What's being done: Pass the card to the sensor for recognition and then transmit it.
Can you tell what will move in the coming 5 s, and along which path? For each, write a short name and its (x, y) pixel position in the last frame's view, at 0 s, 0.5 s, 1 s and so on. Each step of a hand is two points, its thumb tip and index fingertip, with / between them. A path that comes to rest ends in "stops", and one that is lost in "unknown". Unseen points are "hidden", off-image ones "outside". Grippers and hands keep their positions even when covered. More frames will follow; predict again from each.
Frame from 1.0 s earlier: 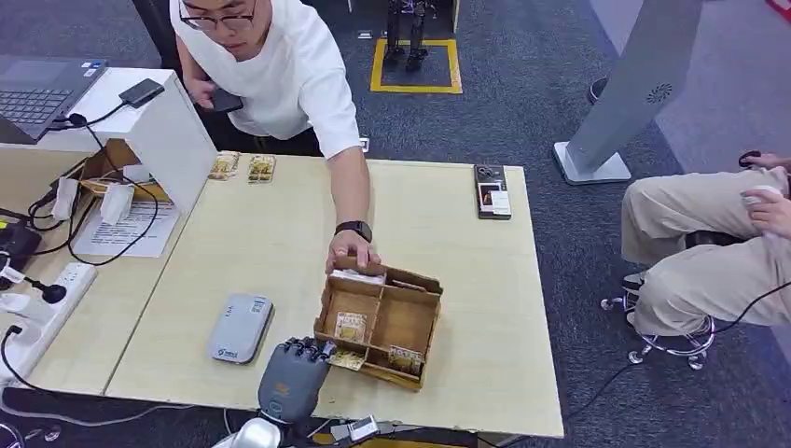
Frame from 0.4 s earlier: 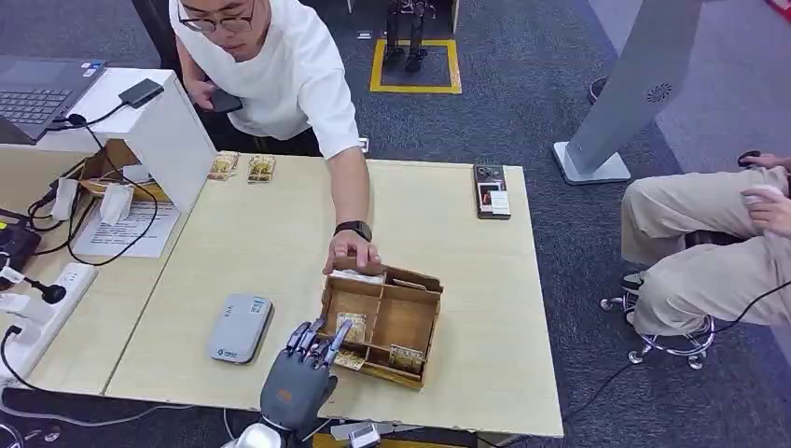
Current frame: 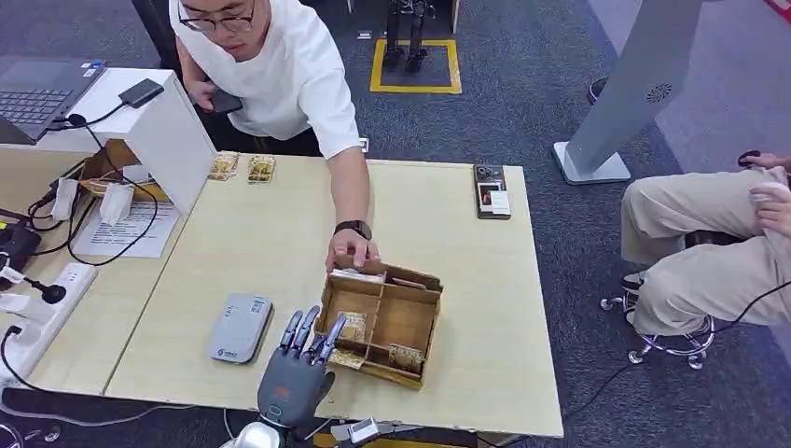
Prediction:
cardboard box with dividers: (377, 323) (376, 322) (368, 316) (363, 312) (357, 314) (358, 316) (363, 319) (367, 322) stops
gold printed card: (346, 359) (342, 356) (336, 352) (331, 349) (324, 350) (324, 351) (328, 354) (331, 357) (334, 359) (334, 359) hidden
gold printed card: (351, 325) (349, 323) (340, 319) (335, 317) (330, 318) (330, 319) (334, 321) (339, 323) stops
gold printed card: (405, 359) (402, 356) (395, 348) (391, 343) (382, 349) (383, 350) (386, 355) (389, 359) stops
robot hand: (332, 373)/(342, 317) (308, 339)/(304, 280) (312, 348)/(316, 293) (316, 363)/(325, 307) (323, 375)/(336, 321) (325, 375)/(339, 321) (329, 373)/(342, 322) (334, 370)/(346, 323) (336, 371)/(349, 323) (336, 369)/(349, 333) (337, 365)/(345, 350)
human hand with wristwatch on the right: (329, 271)/(342, 261) (328, 265)/(339, 262) (308, 262)/(326, 261) (298, 262)/(325, 262) (307, 265)/(342, 259) (307, 267)/(344, 259) (312, 267)/(349, 259) (318, 267)/(355, 260) stops

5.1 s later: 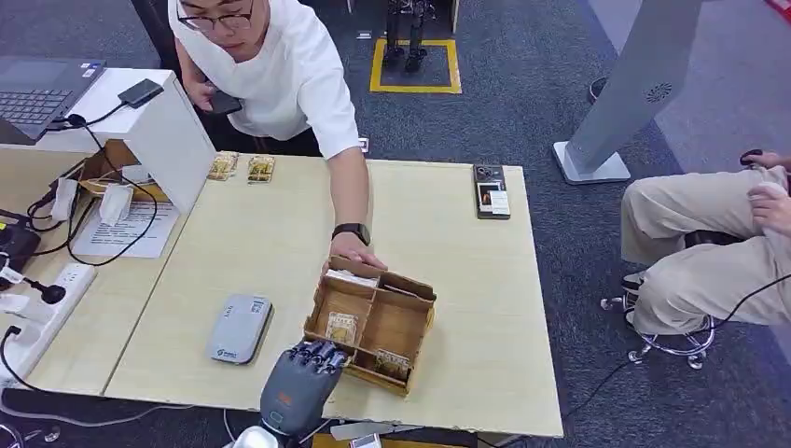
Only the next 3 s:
gold printed card: hidden hidden (294, 285) (161, 269) (172, 259) (198, 257) (206, 182)
black smartphone: (220, 103) (221, 103) (222, 103) (220, 98) (213, 95) (206, 93) (205, 96)
robot hand: (337, 364)/(344, 354) (307, 334)/(310, 324) (277, 303)/(277, 293) (134, 292)/(132, 281) (153, 275)/(154, 266) (178, 271)/(178, 262) (206, 270)/(156, 258)
human hand with wristwatch on the right: (324, 269)/(361, 262) (318, 269)/(361, 262) (313, 269)/(361, 262) (241, 207)/(263, 243) (179, 229)/(180, 244) (210, 238)/(214, 246) (212, 164)/(218, 176)
human hand on the left: (215, 90)/(211, 109) (216, 90)/(213, 110) (216, 90)/(214, 110) (218, 84)/(211, 106) (206, 83)/(203, 103) (199, 79)/(195, 100) (198, 80)/(195, 100)
seated operator's near hand: (749, 191)/(751, 204) outside outside (754, 162)/(751, 181) (766, 151)/(729, 161) (774, 136)/(733, 141) (776, 151)/(763, 166)

